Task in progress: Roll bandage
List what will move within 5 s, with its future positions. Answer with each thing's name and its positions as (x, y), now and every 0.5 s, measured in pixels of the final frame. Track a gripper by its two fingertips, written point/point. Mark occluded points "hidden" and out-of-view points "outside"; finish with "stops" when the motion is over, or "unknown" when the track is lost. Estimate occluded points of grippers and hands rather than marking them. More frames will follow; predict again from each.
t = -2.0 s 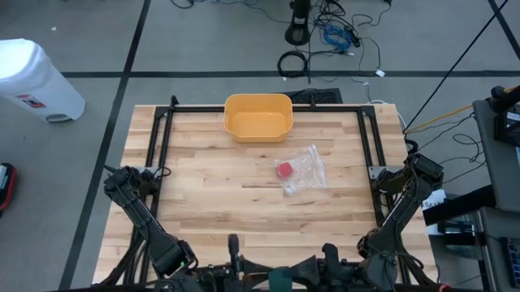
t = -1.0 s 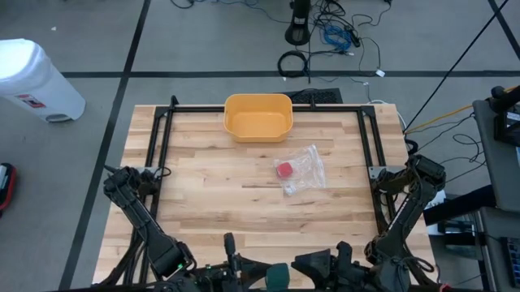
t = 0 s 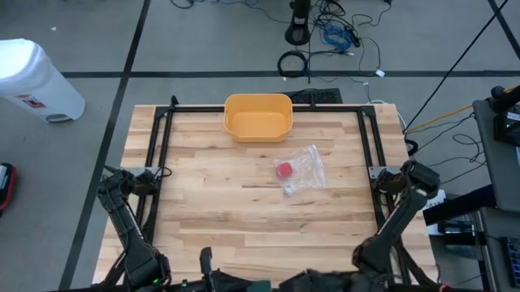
green bandage: (259, 290) (257, 283) (258, 282) (258, 282) (257, 282) (257, 282) (256, 282) (255, 283) (254, 282) (254, 279) (257, 275)
robot's left gripper: (253, 282)/(254, 286) (250, 272)/(251, 276) (249, 272)/(251, 276) (249, 272)/(251, 276) (249, 272)/(251, 276) (249, 270)/(250, 274) (247, 273)/(248, 277) (247, 273)/(248, 277) (247, 273)/(248, 277) (246, 268)/(247, 272) (247, 261)/(249, 265)
robot's right gripper: (281, 287)/(281, 289) (268, 290)/outside outside (267, 286)/outside (270, 282)/outside (270, 280)/(269, 290) (266, 278)/(265, 289) (263, 283)/outside outside outside outside

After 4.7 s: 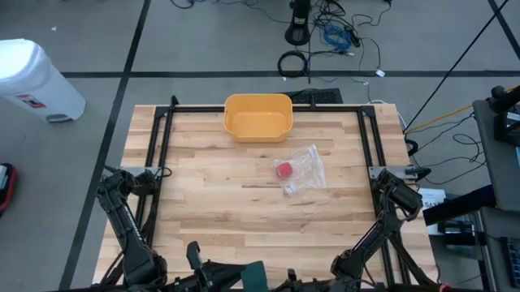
green bandage: (253, 278) (259, 273) (259, 277) (259, 279) (258, 282) (255, 282) (251, 281) (248, 274) (241, 270) stops
robot's left gripper: (245, 266)/(247, 270) (250, 258)/(251, 261) (252, 264)/(253, 268) (253, 270)/(254, 273) (256, 283)/(256, 286) (253, 287)/(253, 290) (243, 285)/(244, 288) outside outside outside outside
robot's right gripper: outside outside outside outside outside (250, 267)/(250, 267) (255, 265)/(255, 265) (251, 256)/(251, 256) (242, 242)/(242, 242) (242, 244)/(242, 244) (244, 236)/(244, 236)

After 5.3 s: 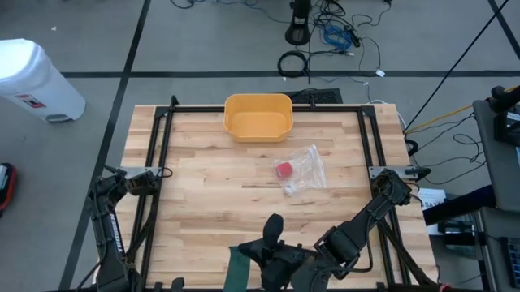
green bandage: (237, 271) hidden hidden (241, 290) hidden hidden hidden hidden hidden hidden hidden
robot's right gripper: (239, 245)/(239, 245) (238, 252)/(237, 246) (253, 273)/(252, 262) outside/(264, 290) outside/(263, 287) outside outside outside outside outside outside

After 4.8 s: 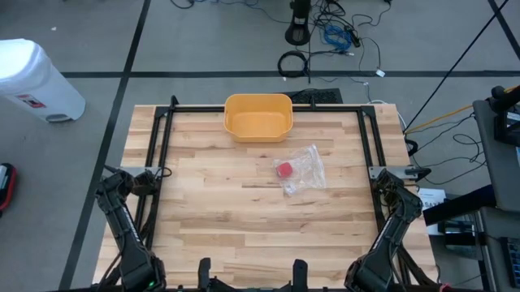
green bandage: hidden hidden hidden hidden (258, 290) hidden (264, 289) hidden hidden (266, 279) (290, 238)
robot's left gripper: outside outside outside outside outside outside outside outside/(255, 287) outside/(253, 287) outside/(253, 287) (262, 265)/(259, 260)
robot's right gripper: outside outside outside outside outside outside outside outside outside (272, 275)/(273, 272) (295, 231)/(295, 228)

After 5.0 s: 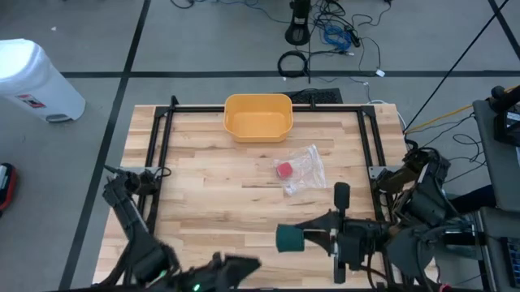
green bandage: (290, 238) (301, 187) (299, 164) (291, 152) (291, 152) (295, 161) (298, 167) (301, 171) stops
robot's left gripper: (262, 265)/(259, 260) (283, 213)/(278, 213) (285, 185)/(280, 189) (281, 183)/(278, 186) (286, 195)/(284, 198) (296, 205)/(294, 207) (297, 199)/(295, 200) (292, 185)/(284, 188) (292, 180)/(285, 182) (294, 179)/(290, 180) (293, 177)/(292, 177)
robot's right gripper: (295, 231)/(295, 228) (305, 182)/(305, 179) (306, 155)/(306, 152) (289, 142)/(289, 140) (297, 149)/(296, 147) (298, 159)/(298, 157) (300, 164)/(299, 162) (304, 171)/(303, 168) stops

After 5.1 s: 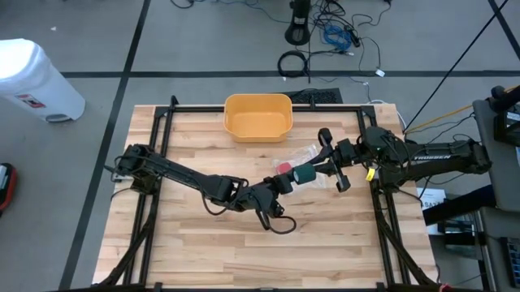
green bandage: (304, 174) (300, 175) (296, 176) (292, 177) (290, 174) (288, 171) (290, 177) (292, 182) (293, 188) (294, 194) (318, 228)
robot's left gripper: (292, 177)/(292, 177) (296, 191)/(296, 191) (300, 202)/(300, 202) (301, 194)/(301, 194) (297, 185)/(297, 185) (296, 177)/(296, 177) (289, 167)/(289, 167) (287, 171)/(287, 171) (286, 173)/(286, 175) (284, 176)/(284, 178) (289, 200)/(288, 202)
robot's right gripper: (304, 168)/(303, 166) (303, 166)/(302, 164) (292, 165)/(291, 163) (290, 165)/(290, 163) (290, 166)/(290, 164) (290, 167)/(290, 165) (291, 175)/(291, 173) (293, 181)/(292, 179) (293, 184)/(293, 182) (294, 189)/(294, 187) (314, 221)/(312, 219)

